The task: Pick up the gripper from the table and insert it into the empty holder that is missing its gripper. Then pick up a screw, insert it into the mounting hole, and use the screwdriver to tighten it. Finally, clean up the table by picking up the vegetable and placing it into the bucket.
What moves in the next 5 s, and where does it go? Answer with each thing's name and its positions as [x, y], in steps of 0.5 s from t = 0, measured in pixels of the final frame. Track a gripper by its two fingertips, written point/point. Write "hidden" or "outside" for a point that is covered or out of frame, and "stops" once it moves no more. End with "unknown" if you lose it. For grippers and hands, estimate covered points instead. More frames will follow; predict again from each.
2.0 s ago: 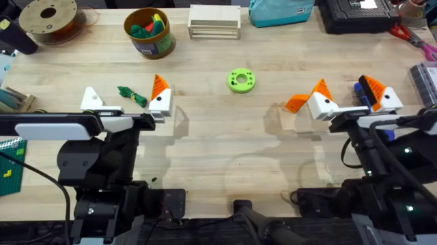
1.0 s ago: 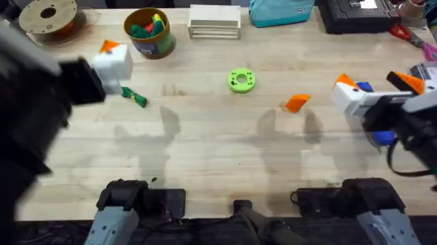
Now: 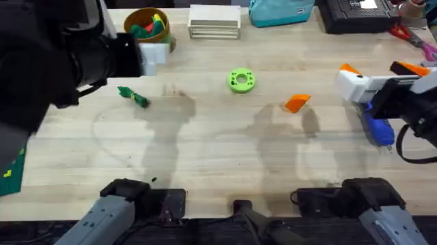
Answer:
left gripper: [72, 27]/[154, 45] [126, 7]/[208, 24] [129, 29]/[206, 42] [134, 77]/[203, 88] [148, 86]/[208, 97] [148, 86]/[208, 97] [148, 86]/[208, 97] [162, 88]/[219, 109] [188, 95]/[238, 135] [193, 97]/[240, 141] [193, 97]/[240, 141]
right gripper: [343, 64]/[395, 63] [343, 64]/[395, 63] [343, 64]/[395, 63] [343, 64]/[395, 63] [343, 64]/[395, 63] [343, 64]/[395, 63] [343, 64]/[395, 63] [343, 64]/[395, 63] [343, 64]/[395, 63] [315, 88]/[355, 79] [292, 110]/[322, 93]

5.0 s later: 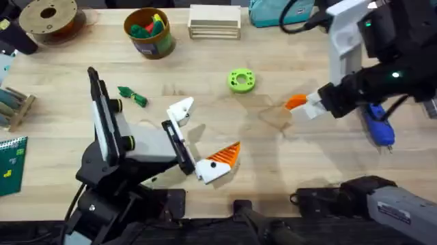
orange gripper finger: [297, 103] [297, 103] [297, 103] [297, 103] [281, 97] [250, 91] [231, 99] [212, 107] [201, 110] [196, 109] [196, 110]
left gripper: [193, 97]/[240, 141] [193, 97]/[240, 141] [193, 97]/[240, 141] [193, 97]/[240, 141] [193, 97]/[240, 141] [192, 97]/[240, 141] [192, 97]/[239, 140] [191, 96]/[239, 139] [189, 96]/[238, 137] [188, 95]/[237, 134] [206, 102]/[239, 138]
right gripper: [292, 110]/[322, 93] [290, 109]/[315, 94] [289, 108]/[311, 94] [292, 106]/[305, 97] [279, 98]/[283, 94] [248, 92]/[249, 89] [230, 98]/[232, 99] [213, 103]/[215, 108] [201, 104]/[204, 112] [193, 103]/[197, 111] [189, 100]/[198, 115]

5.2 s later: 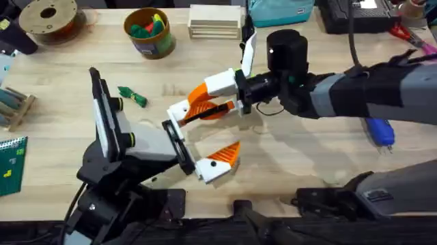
small black screw: hidden hidden [233, 83] hidden hidden hidden hidden hidden hidden [238, 48] [235, 44]
right gripper: [188, 99]/[201, 117] [210, 57]/[218, 77] [225, 64]/[251, 65] [225, 84]/[244, 79] [229, 84]/[238, 81] [231, 84]/[236, 82] [231, 84]/[235, 82] [231, 83]/[235, 81] [231, 82]/[235, 80] [235, 58]/[239, 57] [233, 42]/[237, 40]

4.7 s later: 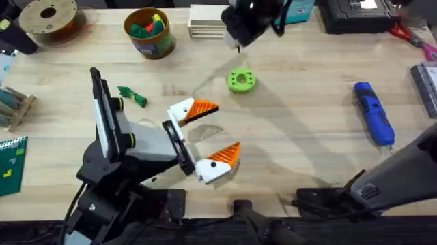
small black screw: [238, 48] [232, 42] [248, 28] [248, 58] [222, 78] hidden hidden hidden hidden hidden hidden
right gripper: [236, 46]/[240, 45] [230, 39]/[234, 37] [245, 26]/[249, 24] [247, 54]/[247, 51] [220, 75]/[218, 70] [186, 102]/[183, 98] [182, 110]/[181, 106] stops

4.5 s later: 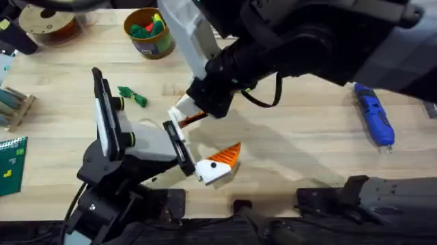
orange gripper finger: [198, 111] [198, 111] [198, 111] [198, 111] [198, 111] [199, 113] [206, 123] [208, 127] stops
small black screw: hidden hidden hidden hidden hidden [187, 112] [192, 123] [195, 127] stops
left gripper: [219, 108]/[241, 142] [219, 108]/[241, 142] [219, 108]/[241, 142] [219, 107]/[241, 142] [219, 107]/[241, 142] [220, 109]/[239, 139] [226, 118]/[232, 129] [228, 122]/[229, 125] stops
right gripper: [185, 111]/[184, 108] [185, 112]/[184, 106] [186, 113]/[183, 104] [188, 111]/[188, 97] [201, 95]/[215, 72] [223, 88]/[245, 59] [231, 100]/[250, 69] [235, 104]/[253, 73] [261, 81]/[280, 59] [328, 66]/[358, 56] [359, 73]/[396, 69]

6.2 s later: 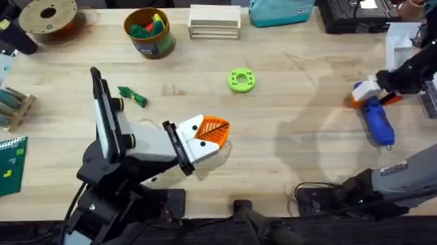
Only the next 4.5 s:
blue electric screwdriver: [374, 114] [387, 92] [401, 71] [395, 50] [315, 36] [238, 31] [204, 49] [196, 57] stops
right gripper: [352, 105]/[383, 104] [369, 80]/[396, 80] [386, 55]/[409, 56] [385, 31]/[404, 32] [312, 14]/[330, 6] [231, 12]/[243, 0] [190, 43]/[201, 18] [181, 62]/[188, 35] [178, 64]/[185, 38] [179, 67]/[186, 39]

